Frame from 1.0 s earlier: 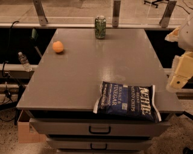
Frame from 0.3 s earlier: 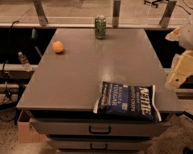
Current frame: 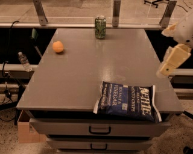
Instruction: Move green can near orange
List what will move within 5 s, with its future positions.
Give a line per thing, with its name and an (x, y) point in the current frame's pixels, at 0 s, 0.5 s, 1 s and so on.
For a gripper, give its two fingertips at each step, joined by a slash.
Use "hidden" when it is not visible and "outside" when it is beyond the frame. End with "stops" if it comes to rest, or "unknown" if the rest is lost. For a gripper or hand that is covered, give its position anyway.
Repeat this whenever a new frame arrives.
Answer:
green can: (100, 27) (100, 27) (100, 27) (100, 27) (100, 27) (100, 27) (100, 27) (100, 27) (100, 27) (100, 26) (100, 23)
robot gripper: (160, 75)/(163, 33) (143, 56)/(152, 22) (134, 42)/(146, 12) (129, 40)/(143, 13) (118, 36)/(135, 15) (106, 34)/(118, 21) (98, 32)/(108, 23) (94, 30)/(103, 21) (92, 29)/(102, 21) (94, 26)/(98, 21) (93, 23)/(97, 18)

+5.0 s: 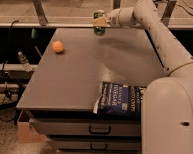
green can: (100, 23) (88, 21) (77, 22) (70, 26) (69, 32) (69, 34) (69, 36) (69, 38) (69, 39) (71, 40) (72, 40)
robot gripper: (93, 23)/(97, 18) (82, 23)/(86, 15) (70, 25)/(74, 15) (64, 31)/(67, 19) (64, 36)/(65, 24) (64, 39)/(65, 27) (64, 40)/(65, 29) (64, 42)/(65, 31) (65, 43)/(65, 32) (70, 46)/(74, 26) (83, 43)/(90, 21)

